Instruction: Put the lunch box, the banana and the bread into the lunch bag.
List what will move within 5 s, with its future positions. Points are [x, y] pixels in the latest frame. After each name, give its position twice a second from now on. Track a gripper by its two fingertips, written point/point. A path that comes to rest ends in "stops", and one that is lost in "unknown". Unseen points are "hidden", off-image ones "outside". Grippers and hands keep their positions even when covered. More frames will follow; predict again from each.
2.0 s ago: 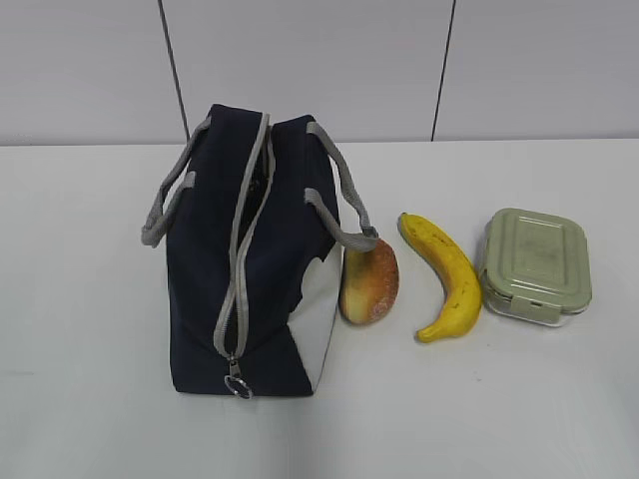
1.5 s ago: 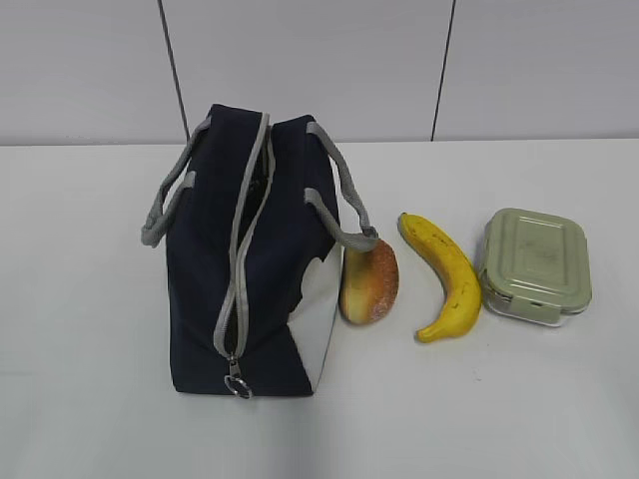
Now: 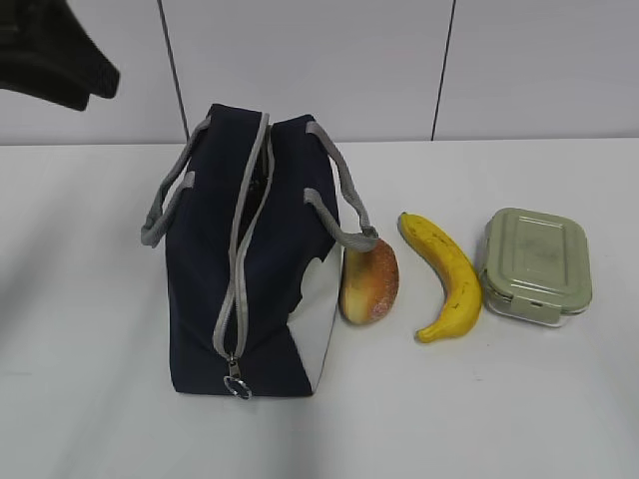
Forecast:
robot's left gripper: [84, 99]/[108, 88] [160, 123]/[202, 108] [186, 173]/[228, 163] [208, 167]/[208, 167] stops
robot's right gripper: outside outside outside outside outside outside outside [613, 282]/outside [597, 240]/[624, 263] [581, 257]/[606, 281] [549, 247]/[577, 284]

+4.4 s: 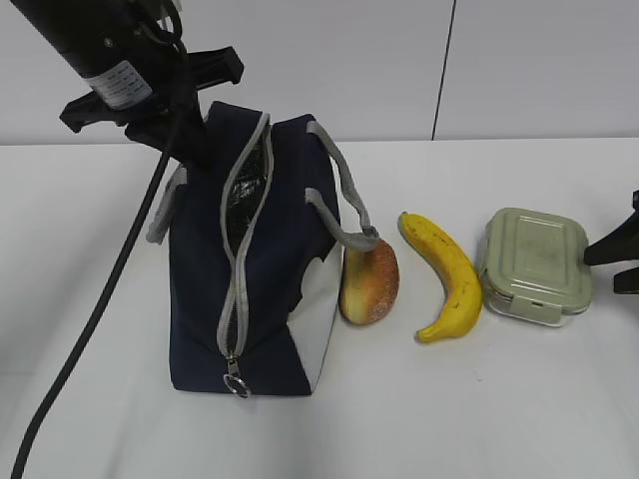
navy lunch bag: [255, 254] [255, 254] [255, 254] [255, 254] [255, 254] [258, 253] [263, 250] [266, 251] stops
green-lidded lunch box: [535, 266] [535, 266] [529, 264] [523, 235] [504, 189] [436, 139] [344, 86] [336, 131] [327, 176] [310, 187] [293, 189]
robot's left gripper: [208, 164]/[208, 164] [208, 163]/[209, 163] [208, 163]/[209, 163] [208, 163]/[209, 163] [209, 164]/[209, 164] [211, 163]/[211, 163] [228, 154]/[228, 154] [229, 151]/[229, 150] stops
robot's right gripper: [585, 255]/[610, 279] [550, 246]/[578, 283] [542, 254]/[562, 283] [543, 252]/[556, 275] [543, 190]/[549, 217] [439, 136]/[449, 164] [371, 70]/[385, 103] [326, 133]/[348, 161] [345, 165]/[371, 186] [330, 165]/[354, 191] [315, 163]/[339, 190]

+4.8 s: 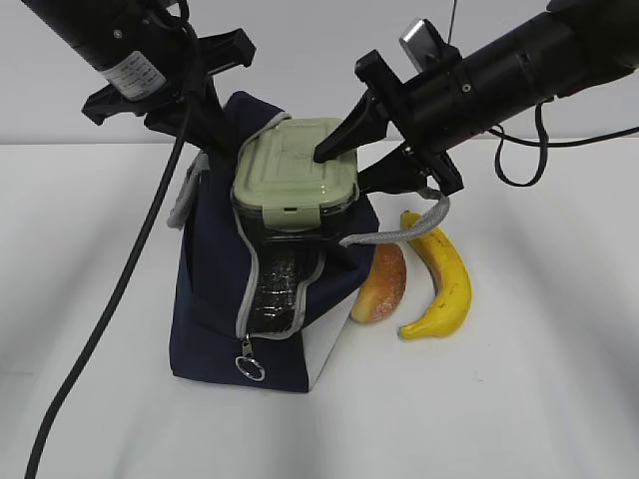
green-lidded lunch box: [297, 180] [289, 203] [281, 225] [274, 244] [273, 253] [276, 257] [279, 261] [281, 265] [277, 266] stops
robot's left gripper: [230, 149]/[230, 149] [231, 149]/[231, 149] [231, 148]/[231, 148] [232, 148]/[232, 148] [233, 148]/[233, 148] [235, 149]/[235, 149] [235, 151]/[235, 151] [234, 152]/[234, 152] [230, 156]/[230, 156] [224, 162]/[224, 162] [223, 163]/[223, 163]
robot's right gripper: [317, 157]/[340, 184] [313, 182]/[338, 207] [286, 218]/[313, 240] [283, 236]/[309, 255] [285, 251]/[312, 270] [276, 251]/[313, 277] [278, 216]/[319, 238] [267, 143]/[310, 165] [342, 66]/[391, 73] [389, 125]/[441, 125] [445, 248]/[501, 245]

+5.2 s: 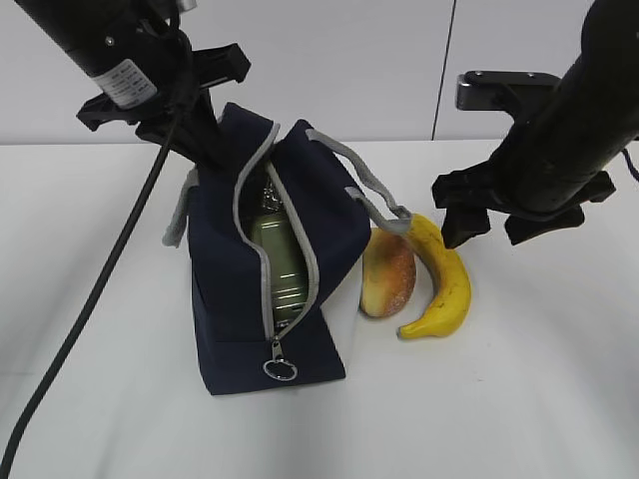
navy lunch bag: [274, 251] [274, 251] [273, 251] [272, 250] [272, 250] [272, 250] [272, 250] [272, 250] [281, 250] [286, 250] [287, 250]
yellow banana: [442, 275] [442, 275] [442, 275] [442, 275] [462, 215] [483, 152] [402, 130] [283, 124] [299, 188] [316, 214] [318, 211]
robot's right gripper: [446, 244]/[500, 239] [431, 279]/[483, 276] [427, 272]/[475, 271] [428, 276]/[465, 276] [430, 279]/[455, 279] [493, 183]/[522, 183] [376, 91]/[398, 104] [281, 123]/[301, 142] [276, 194]/[299, 205] [311, 216]/[335, 223] [308, 230]/[332, 237]

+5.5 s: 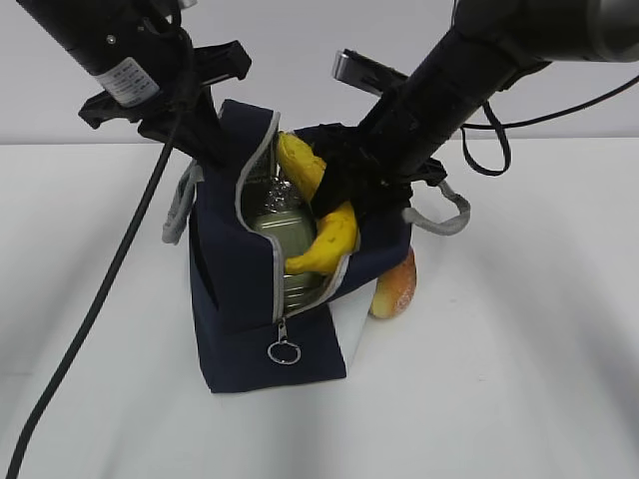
navy lunch bag: [287, 249] [286, 250] [286, 250] [282, 249] [279, 249] [278, 249] [274, 249] stops
yellow banana: [321, 206] [296, 215] [280, 245] [282, 247] [283, 246] [282, 246] [279, 247] stops
bread roll: [388, 274] [388, 274] [388, 274] [388, 274] [388, 274] [388, 274] [388, 274] [387, 274] [382, 278] [416, 266] [464, 215]
robot's right gripper: [315, 213]/[339, 218] [293, 218]/[317, 225] [259, 218]/[305, 237] [300, 159]/[348, 170] [380, 205]/[432, 206] [409, 276]/[461, 274] [390, 302]/[442, 301] [360, 262]/[414, 263] [365, 266]/[416, 269] [372, 274]/[408, 275] [467, 227]/[507, 220]

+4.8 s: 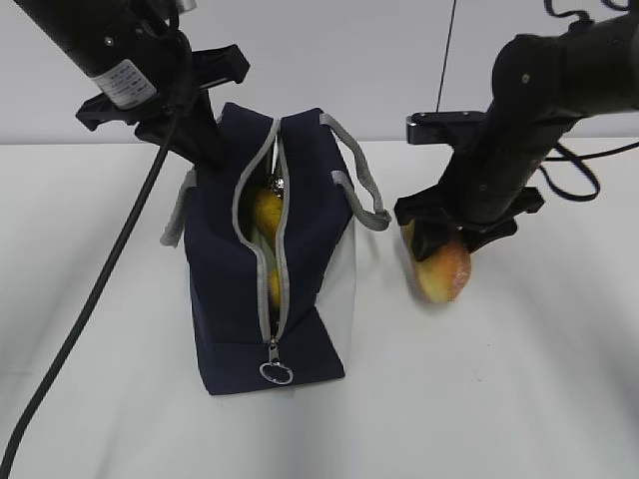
bread roll: [437, 258] [453, 170] [308, 90] [278, 167] [277, 193] [272, 211] [263, 219] [253, 227] [248, 231] stops
robot's right gripper: [414, 258]/[451, 254] [458, 168]/[499, 165] [306, 74]/[341, 95] [270, 154]/[305, 169] [282, 182]/[317, 194] [263, 195]/[309, 212] [265, 168]/[315, 182] [265, 170]/[319, 185] [315, 132]/[367, 134] [321, 169]/[363, 170] [344, 174]/[346, 174]

